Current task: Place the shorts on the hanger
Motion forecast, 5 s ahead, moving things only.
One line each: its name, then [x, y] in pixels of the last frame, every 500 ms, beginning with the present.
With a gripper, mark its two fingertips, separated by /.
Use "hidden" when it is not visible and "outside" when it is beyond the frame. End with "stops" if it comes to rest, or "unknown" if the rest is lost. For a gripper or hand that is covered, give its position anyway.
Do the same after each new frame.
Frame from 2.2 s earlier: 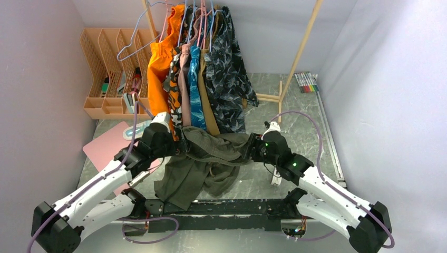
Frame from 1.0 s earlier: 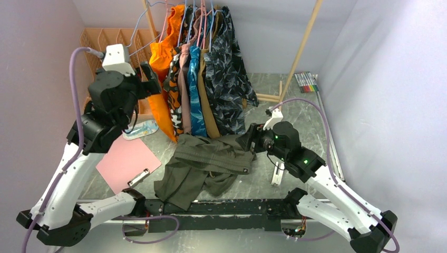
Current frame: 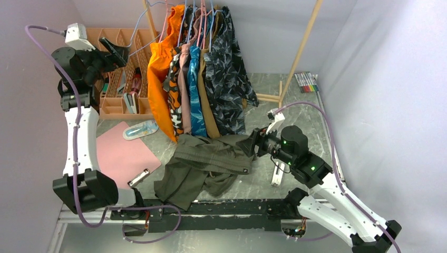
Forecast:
light blue wire hanger: [147, 32] [148, 31] [153, 31] [155, 30] [156, 29] [149, 29] [138, 31] [114, 34] [120, 29] [186, 52] [237, 77]
robot's left gripper: [110, 53]/[129, 49] [125, 53]/[139, 52] [140, 52]/[148, 54] [155, 48]/[157, 49] [157, 48]/[158, 48] [151, 45]/[151, 45] [143, 57]/[143, 57] [114, 74]/[115, 74] [116, 78]/[116, 78] [165, 90]/[165, 91] [214, 103]/[215, 103]
robot's right gripper: [237, 142]/[248, 138] [237, 144]/[248, 139] [236, 144]/[247, 140] [236, 145]/[247, 140] [236, 145]/[247, 140] [236, 145]/[247, 141] [236, 145]/[247, 141] [235, 144]/[246, 140] [240, 140]/[252, 136] [254, 133]/[266, 127] [263, 130]/[277, 126]

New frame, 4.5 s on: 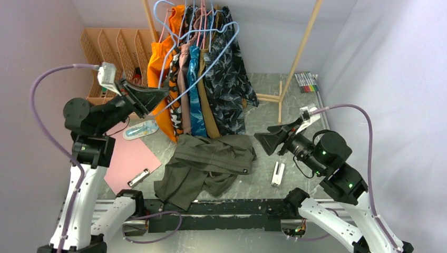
light blue wire hanger: [191, 55] [241, 79] [250, 84] [254, 89] [254, 95] [255, 99] [254, 101] [258, 112] [245, 132] [236, 145] [233, 152]
robot's left gripper: [168, 91]/[168, 91] [218, 104]/[218, 104] [243, 114]/[243, 115] [247, 123]/[248, 123] [248, 126]/[249, 126] [249, 129]/[250, 130] [248, 130]/[253, 133] [210, 127]/[233, 138] [214, 121]/[225, 153] [218, 131]/[219, 169] [237, 142]/[236, 170]
robot's right gripper: [255, 133]/[267, 127] [264, 130]/[278, 126] [275, 114]/[289, 115] [260, 106]/[274, 111] [251, 97]/[263, 102] [246, 99]/[252, 102] [249, 101]/[249, 101] [257, 109]/[257, 109] [255, 141]/[255, 140] [251, 158]/[251, 158] [249, 162]/[249, 162]

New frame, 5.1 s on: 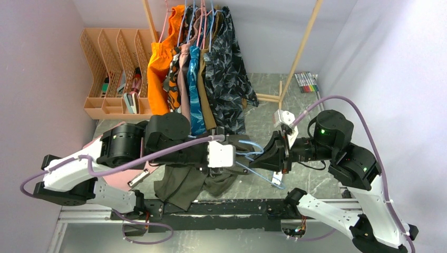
light blue wire hanger: [233, 154] [235, 163] [233, 158] [236, 160] [244, 160] [255, 160] [258, 161] [258, 159] [256, 159] [253, 165] [250, 167]
robot's left gripper: [233, 144]/[233, 162] [224, 154]/[224, 155] [223, 156]/[223, 156] [227, 158]/[227, 158] [224, 141]/[228, 167] [178, 144]/[195, 160] [171, 161]/[193, 169] [169, 157]/[187, 162] [176, 152]/[186, 154] [188, 139]/[188, 139] [196, 131]/[196, 131]
robot's right gripper: [248, 163]/[248, 163] [245, 167]/[245, 157] [235, 159]/[235, 145] [234, 158]/[233, 148] [233, 152]/[233, 152] [252, 143]/[252, 143] [254, 143]/[254, 143] [253, 142]/[254, 141] [253, 141]/[253, 141] [248, 149]/[248, 148] [242, 150]/[242, 150]

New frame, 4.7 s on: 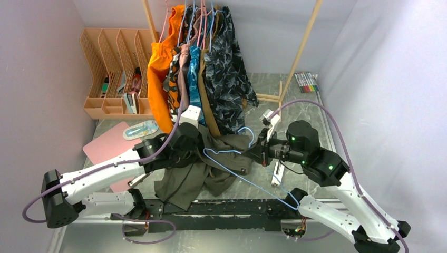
light blue wire hanger: [251, 167] [249, 168] [248, 168] [244, 168] [240, 167] [239, 166] [239, 166] [239, 167] [240, 166] [252, 159] [261, 158]
robot's left gripper: [193, 132]/[193, 132] [197, 133]/[197, 133] [195, 139]/[195, 139] [197, 138]/[197, 138] [199, 142]/[199, 142] [191, 145]/[200, 149] [193, 141]/[210, 154] [195, 137]/[207, 145] [202, 132]/[202, 132] stops
robot's right gripper: [243, 152]/[243, 152] [243, 147]/[244, 147] [240, 153]/[240, 153] [235, 149]/[235, 149] [228, 155]/[228, 155] [238, 149]/[238, 149] [237, 150]/[237, 150] [238, 150]/[238, 150] [236, 154]/[236, 153] [246, 142]/[246, 142] [261, 140]/[261, 140]

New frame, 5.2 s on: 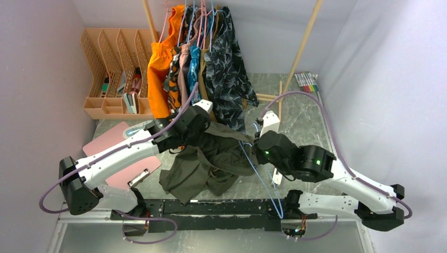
olive green shorts: [205, 161] [202, 160] [197, 156] [195, 147] [196, 145] [196, 146] [196, 147] [192, 147] [180, 145] [187, 138] [204, 146]
light blue wire hanger: [259, 163] [244, 162] [233, 154] [225, 145] [234, 145] [234, 147] [237, 144] [221, 145] [209, 140] [211, 137] [227, 143]
robot's left gripper: [199, 138]/[199, 138] [201, 127]/[202, 127] [203, 120]/[203, 121] [196, 119]/[196, 119] [191, 122]/[191, 122] [184, 122]/[184, 122] [176, 122]/[176, 122] [193, 124]/[194, 124] [207, 121]/[208, 121] [184, 108]/[196, 121] [154, 114]/[168, 133]
robot's right gripper: [254, 147]/[254, 146] [241, 148]/[241, 148] [228, 142]/[228, 142] [220, 125]/[221, 124] [228, 136]/[228, 136] [231, 138]/[231, 137] [241, 134]/[241, 133] [212, 133]/[212, 133] [200, 130]/[200, 129] [222, 128]/[222, 128] [239, 133]/[239, 132]

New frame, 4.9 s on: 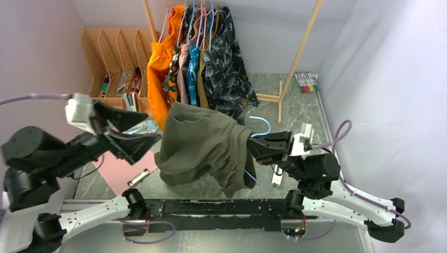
olive green shorts: [203, 145] [207, 149] [208, 153] [207, 152] [205, 147] [200, 145] [198, 155] [197, 162] [195, 164] stops
light blue wire hanger: [227, 143] [225, 145] [224, 147] [225, 146] [229, 143] [230, 143] [227, 152] [226, 156] [226, 157] [224, 157] [221, 159]
robot's left gripper: [150, 114]/[163, 133] [184, 113]/[192, 127] [196, 119]/[202, 134] [201, 128]/[201, 129] [189, 133]/[189, 134] [180, 116]/[191, 144] [184, 103]/[188, 140] [203, 129]/[202, 155] [209, 140]/[209, 148] [217, 140]/[216, 150] [218, 148]/[217, 156]
robot's right gripper: [239, 132]/[239, 132] [234, 134]/[234, 133] [228, 135]/[228, 135] [228, 135]/[228, 134] [238, 128]/[238, 127] [237, 129]/[237, 128] [232, 142]/[232, 141] [231, 145]/[231, 145] [227, 145]/[227, 145] [223, 144]/[223, 143] [220, 147]/[220, 146]

